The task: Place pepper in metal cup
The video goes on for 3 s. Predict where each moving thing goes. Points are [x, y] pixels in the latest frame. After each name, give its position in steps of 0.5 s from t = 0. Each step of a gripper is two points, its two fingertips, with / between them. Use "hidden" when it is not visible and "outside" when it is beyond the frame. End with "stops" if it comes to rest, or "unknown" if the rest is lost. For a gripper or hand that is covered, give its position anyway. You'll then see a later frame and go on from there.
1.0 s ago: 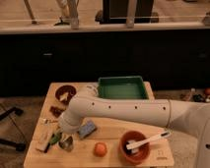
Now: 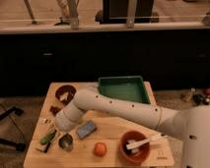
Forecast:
green pepper: [48, 137] [49, 137] [48, 137] [51, 139] [53, 140] [56, 139] [58, 139]
robot's right gripper: [49, 138]/[48, 137] [48, 138]/[47, 137] [48, 140]/[47, 138] [49, 141]/[48, 140] [52, 141]/[51, 140] [55, 140]/[54, 139] [59, 144]/[52, 135]

